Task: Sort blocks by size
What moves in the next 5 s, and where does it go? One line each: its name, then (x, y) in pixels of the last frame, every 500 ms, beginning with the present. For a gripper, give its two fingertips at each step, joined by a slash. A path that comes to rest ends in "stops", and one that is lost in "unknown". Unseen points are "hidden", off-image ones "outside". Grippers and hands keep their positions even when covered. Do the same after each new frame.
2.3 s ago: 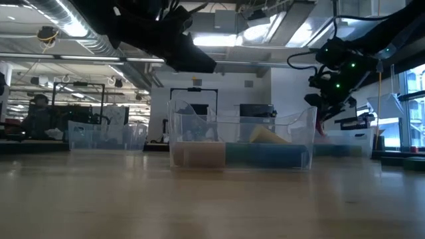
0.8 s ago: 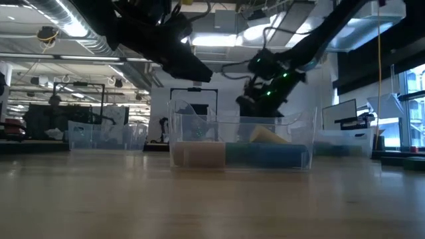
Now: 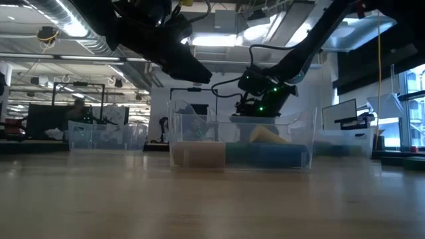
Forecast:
small natural wood block: hidden hidden (282, 99) (320, 116) (324, 135) hidden hidden hidden hidden hidden hidden
robot's left gripper: (209, 80)/(210, 76) (210, 80)/(211, 76) (210, 80)/(211, 76) (209, 81)/(210, 77) (206, 84)/(210, 80) (208, 92)/(213, 92) (218, 116)/(220, 120) (221, 132)/(222, 137) (218, 139)/(219, 143) (217, 146)/(217, 150) (217, 147)/(217, 149)
robot's right gripper: (241, 152)/(245, 153) (244, 133)/(247, 134) (277, 98)/(279, 98) (315, 112)/(318, 112) (318, 124)/(326, 123) (299, 103)/(310, 105) (288, 82)/(295, 86) (290, 91)/(298, 92) (286, 86)/(294, 88) stops

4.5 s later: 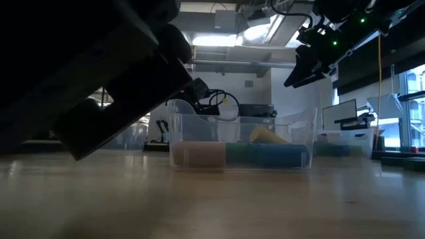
robot's left gripper: (217, 146)/(217, 150) (217, 147)/(217, 149) (215, 144)/(216, 146) (222, 136)/(223, 137) (221, 144)/(221, 145) (222, 141)/(222, 142) (225, 140)/(225, 141) (233, 143)/(233, 144) (240, 137)/(240, 138) (207, 108)/(207, 107) (179, 110)/(179, 109)
robot's right gripper: (285, 85)/(293, 87) (285, 85)/(293, 87) (286, 87)/(294, 88) (287, 88)/(295, 89) (287, 87)/(295, 89) (285, 88)/(292, 91) (263, 111)/(272, 111) (257, 138)/(267, 136) (251, 133)/(262, 132) (231, 141)/(243, 142) (237, 156)/(249, 154)

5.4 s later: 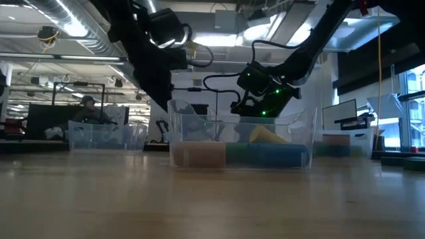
red cylinder block: hidden hidden hidden hidden hidden (237, 110) (240, 101) (243, 93) (242, 115) (241, 144) (241, 155)
robot's left gripper: (175, 116)/(174, 115) (172, 118)/(170, 118) (175, 114)/(173, 113) (177, 112)/(176, 112) (179, 106)/(177, 106) (168, 81)/(165, 78) (169, 61)/(165, 55) (163, 53)/(156, 43) (158, 57)/(151, 48) (163, 49)/(156, 38) (178, 28)/(174, 17)
robot's right gripper: (237, 156)/(240, 154) (237, 157)/(241, 153) (233, 147)/(239, 143) (228, 155)/(232, 152) (232, 153)/(234, 152) (235, 110)/(237, 109) (240, 58)/(239, 63) (245, 84)/(242, 89) (241, 104)/(238, 108) (299, 71)/(284, 88) (386, 64)/(365, 78)

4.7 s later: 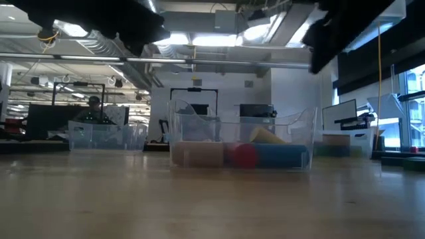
yellow block: hidden hidden hidden hidden hidden hidden hidden hidden hidden (325, 102) (311, 108)
robot's left gripper: (169, 34)/(163, 23) (186, 23)/(184, 13) (190, 35)/(188, 28) stops
robot's right gripper: (336, 52)/(317, 72) (416, 83)/(392, 90) outside outside outside outside outside outside outside (324, 95)/(324, 95) (314, 101)/(315, 101)

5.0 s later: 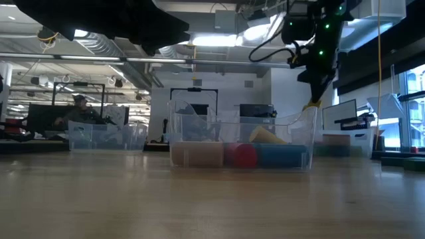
yellow block: (311, 108) (311, 112) (315, 139) hidden hidden hidden hidden hidden hidden hidden hidden
robot's right gripper: (314, 101)/(315, 101) (317, 106)/(318, 106) (310, 113)/(319, 111) (299, 90)/(307, 91) (313, 73)/(318, 79) (372, 33)/(367, 51) outside outside outside outside outside

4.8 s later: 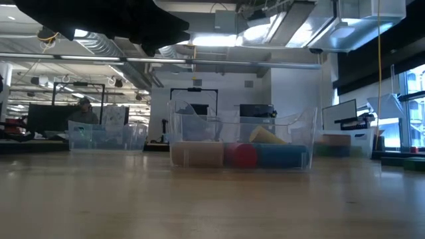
red rectangular block: hidden (414, 167) (414, 167) (414, 167) (414, 166) (379, 122) (336, 91) (315, 94) (313, 106) (318, 126) (324, 138)
robot's right gripper: outside outside outside/(424, 73) outside outside (388, 122)/(385, 122) (328, 90)/(327, 90) (313, 99)/(313, 98) (307, 105)/(308, 105) (308, 121)/(310, 121) (312, 111)/(316, 110)

